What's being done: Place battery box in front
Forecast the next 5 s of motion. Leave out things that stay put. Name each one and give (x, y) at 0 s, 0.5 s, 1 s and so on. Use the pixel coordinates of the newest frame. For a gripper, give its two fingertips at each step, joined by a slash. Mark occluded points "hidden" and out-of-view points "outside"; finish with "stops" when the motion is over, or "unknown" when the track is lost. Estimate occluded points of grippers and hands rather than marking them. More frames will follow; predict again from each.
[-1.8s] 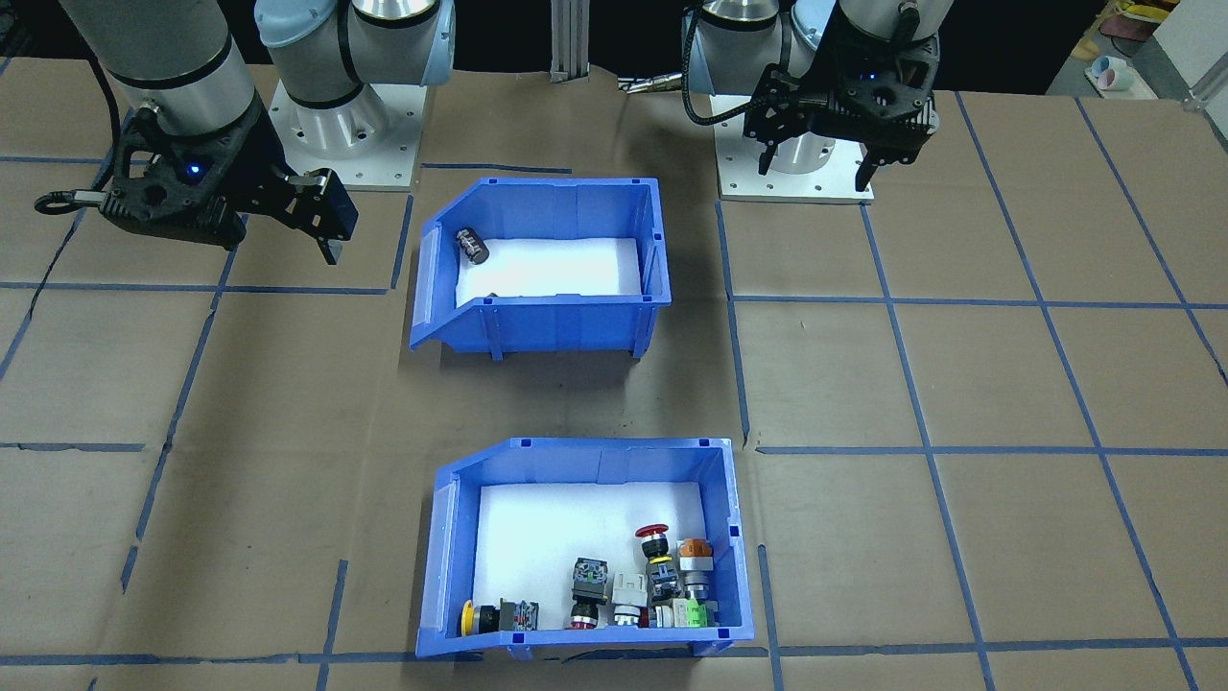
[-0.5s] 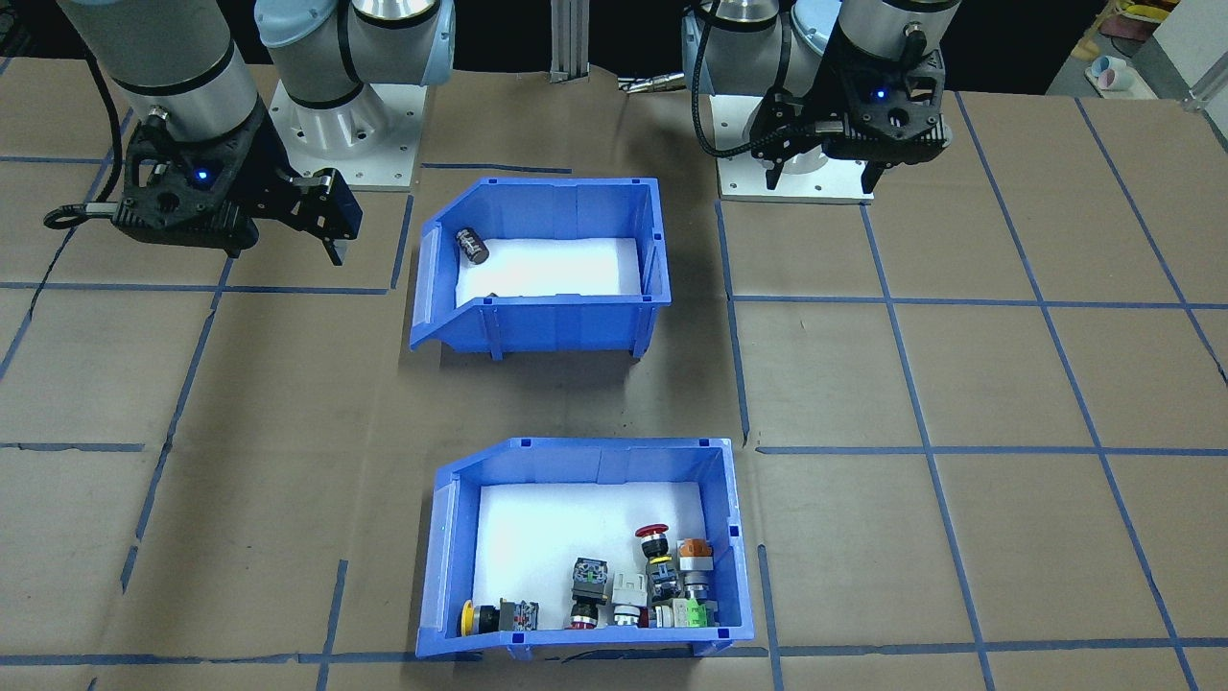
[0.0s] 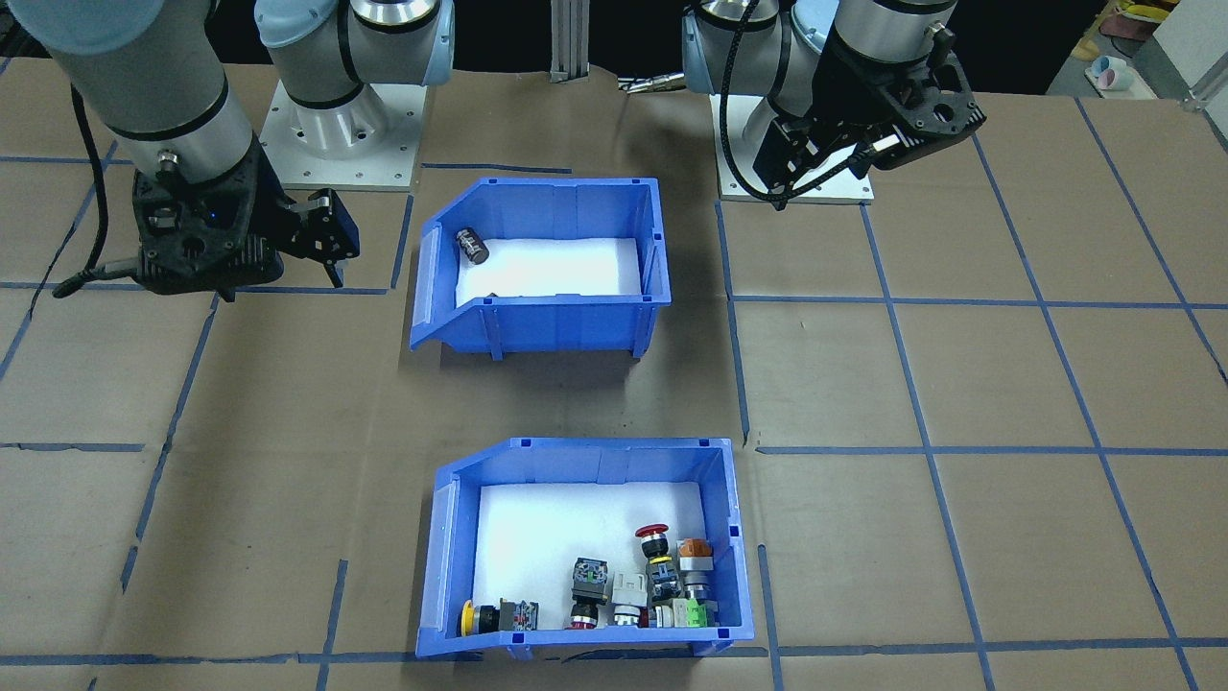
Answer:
blue bin with black batteries: (543, 267) (543, 267) (543, 267) (543, 267) (543, 267) (543, 267) (544, 266) (545, 266) (548, 267) (577, 327) (606, 387)
blue bin with push buttons: (585, 547) (585, 547) (585, 547) (585, 547) (585, 547) (585, 547) (582, 552) (577, 561) (566, 569) (419, 538) (271, 508)
left gripper: (228, 299)/(338, 286) (304, 367)/(382, 353) (380, 435)/(427, 419) (455, 503)/(471, 486) (524, 499)/(535, 482) (594, 492)/(600, 477) (623, 493)/(627, 478) (615, 499)/(617, 485) (600, 504)/(602, 490) (422, 470)/(428, 457) (245, 436)/(253, 424)
right gripper: (779, 207)/(862, 175) (723, 200)/(781, 172) (667, 192)/(701, 170) (611, 184)/(621, 167) (590, 190)/(598, 174) (570, 195)/(575, 181) (563, 198)/(567, 185) (570, 198)/(572, 185) (577, 200)/(579, 188) (606, 262)/(608, 250) (635, 323)/(637, 312)

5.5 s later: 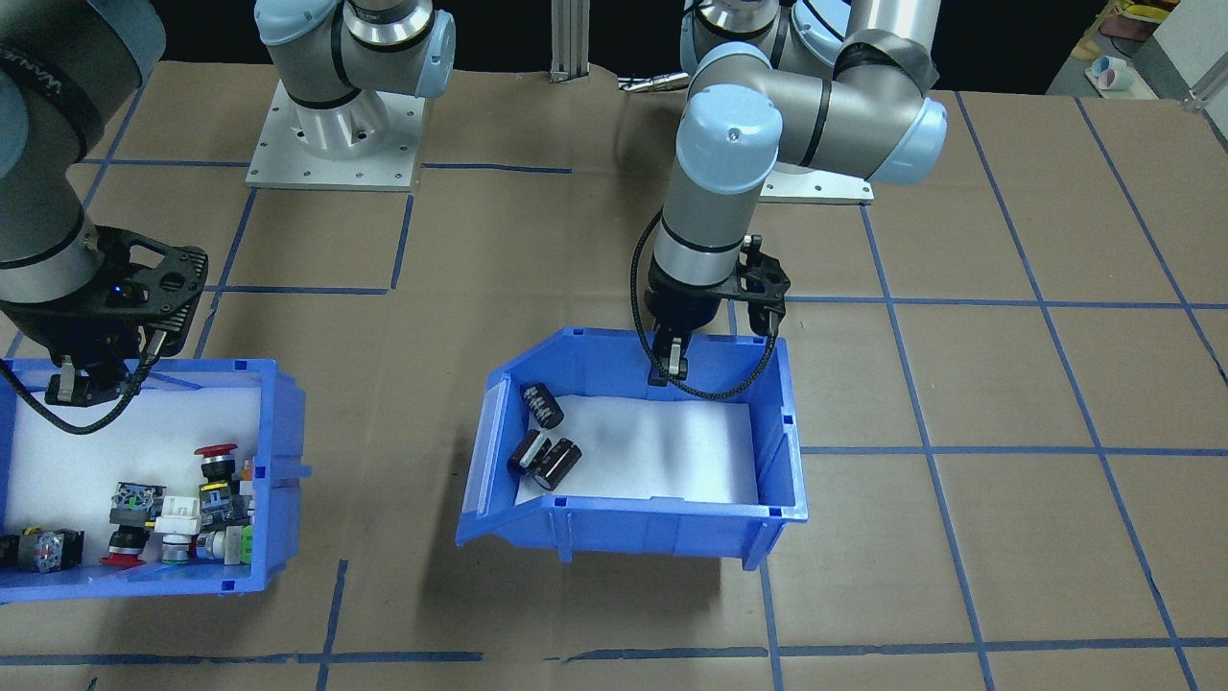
blue bin with black batteries: (635, 445) (574, 514) (545, 545) (535, 554) (525, 563) stops
blue bin with push buttons: (127, 478) (135, 450) (165, 409) (209, 360) (252, 311) (339, 305) (431, 305) (488, 307) (495, 311) stops
left gripper: (71, 403)/(83, 392) (78, 377)/(90, 365) (115, 336)/(125, 325) (169, 288)/(179, 278) (224, 240)/(232, 230) (328, 238)/(333, 227) (438, 241)/(441, 230) (507, 246)/(509, 234) (517, 252)/(519, 239) (490, 253)/(496, 235) (427, 248)/(440, 221)
right gripper: (664, 384)/(666, 372) (612, 451)/(614, 438) (603, 465)/(608, 449) (620, 446)/(628, 428) (637, 428)/(648, 407) (700, 333)/(745, 321) (769, 227)/(852, 227) (804, 161)/(907, 168) (789, 152)/(888, 162) (781, 149)/(878, 160) (781, 151)/(877, 162)

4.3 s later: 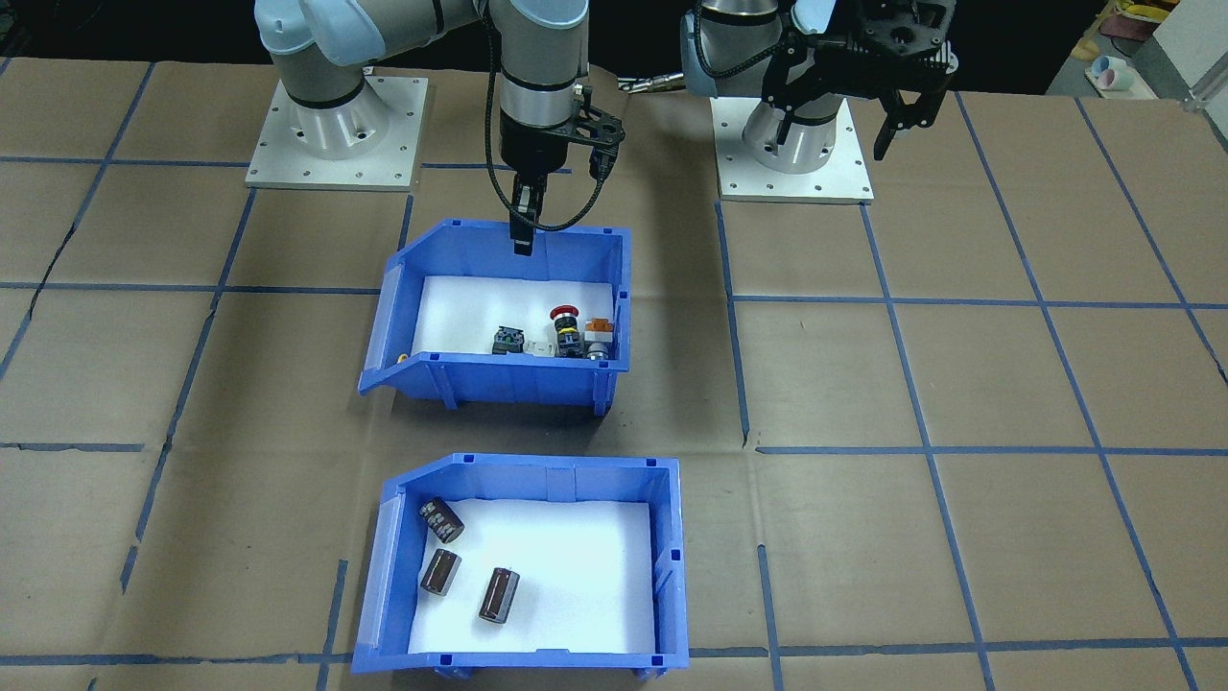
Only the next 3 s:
left gripper: (522, 255)/(524, 242) (458, 250)/(468, 228) (392, 246)/(413, 216) (301, 247)/(372, 232) (224, 248)/(337, 247) (221, 251)/(331, 255) (219, 253)/(326, 261)

